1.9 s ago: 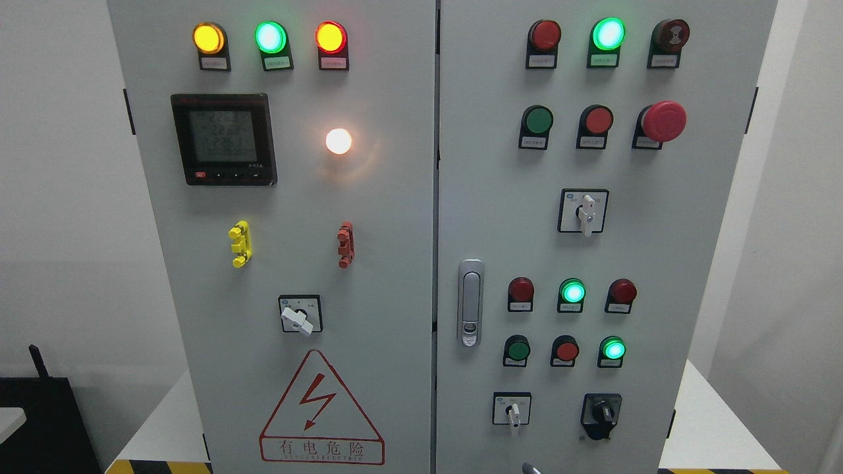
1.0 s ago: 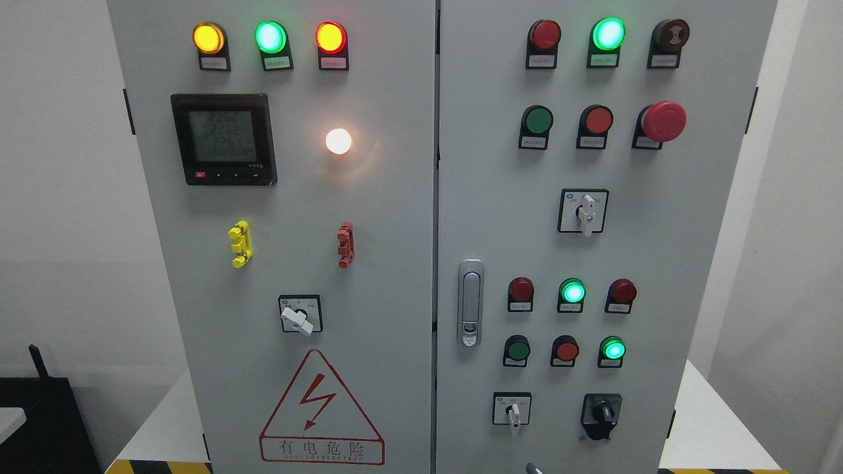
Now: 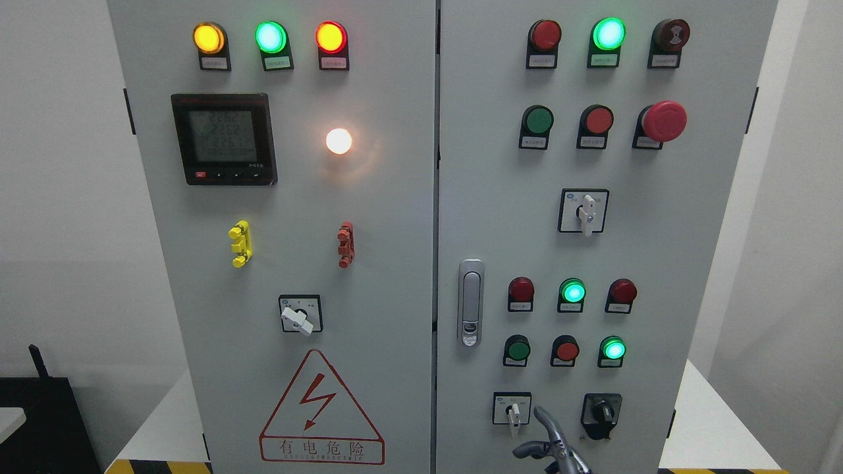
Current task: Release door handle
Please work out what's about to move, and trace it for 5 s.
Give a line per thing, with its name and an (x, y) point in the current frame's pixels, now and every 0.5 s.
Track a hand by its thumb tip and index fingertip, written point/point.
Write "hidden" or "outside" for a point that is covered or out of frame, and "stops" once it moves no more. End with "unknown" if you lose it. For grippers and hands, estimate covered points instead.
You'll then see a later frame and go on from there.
grey robot hand: (515, 453)/(537, 409) (492, 441)/(516, 390) (469, 428)/(494, 370) (447, 416)/(472, 350) (447, 410)/(471, 344) (447, 404)/(470, 338) stops

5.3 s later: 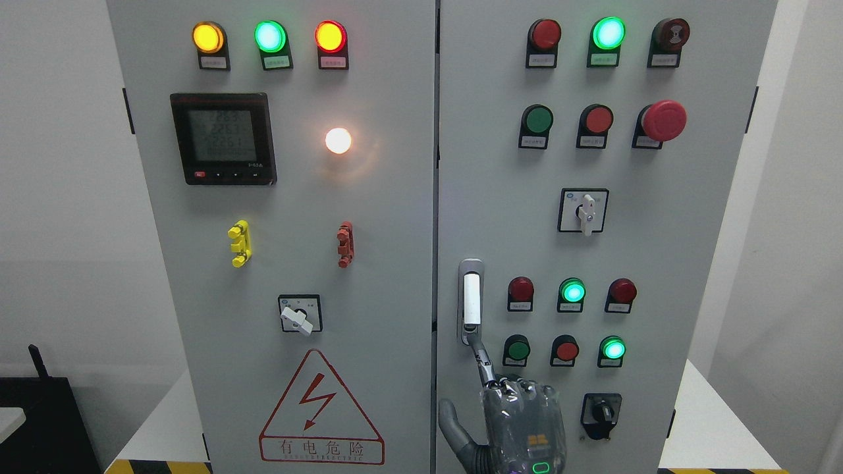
grey robot hand: (444, 400)/(470, 336) (446, 399)/(469, 350) (450, 395)/(472, 363) (451, 382)/(475, 371) (451, 371)/(480, 379) (452, 351)/(489, 377) (449, 339)/(490, 367) (448, 333)/(492, 360) (449, 328)/(494, 353) (453, 326)/(495, 353) (457, 324)/(496, 353)

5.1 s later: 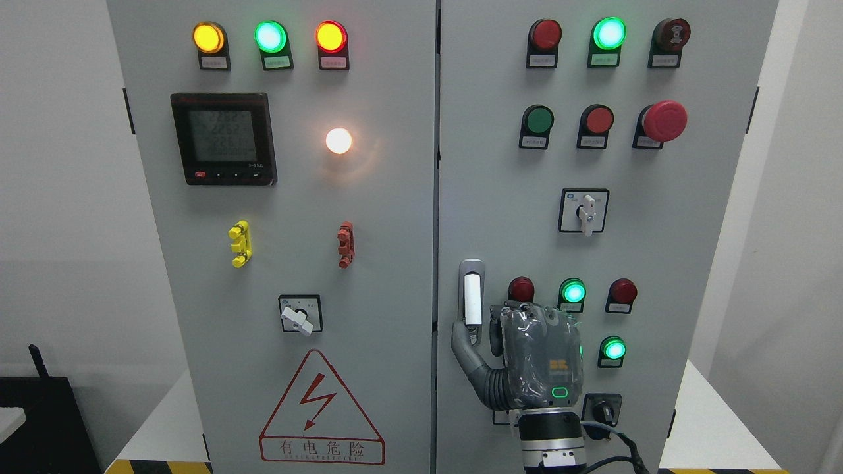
silver door handle: (473, 299) (475, 298) (477, 298) (479, 297) (480, 297) (482, 296) (483, 296) (483, 296) (485, 294) (488, 291) (489, 288)
grey robot hand: (458, 324)/(497, 353) (462, 323)/(501, 356) (466, 322)/(506, 359) (471, 321)/(510, 360) (476, 322)/(513, 358) (481, 322)/(516, 356) (485, 321)/(518, 355) (487, 319)/(521, 353) (491, 316)/(525, 349) (496, 310)/(529, 344) (499, 305)/(533, 339)

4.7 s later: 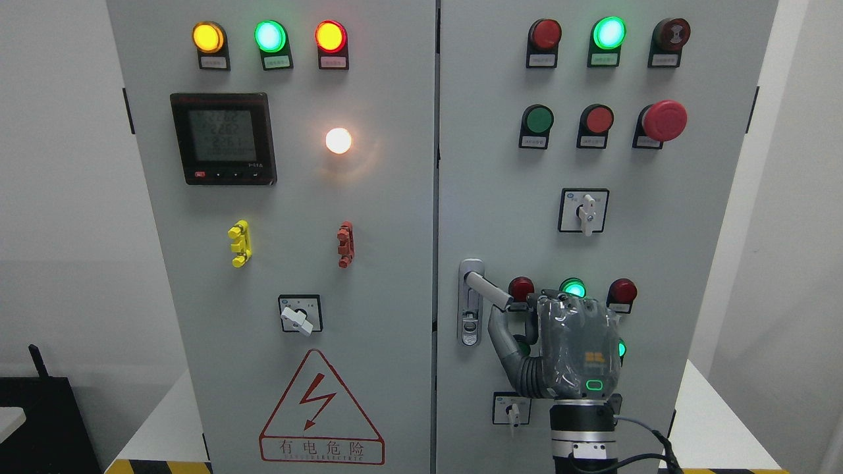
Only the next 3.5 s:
grey robot hand: (498, 307)/(531, 342) (501, 303)/(535, 337) (502, 301)/(537, 334) (504, 304)/(537, 339) (510, 321)/(540, 346) (520, 346)/(547, 337) (531, 371)/(553, 329) (537, 387)/(557, 324)

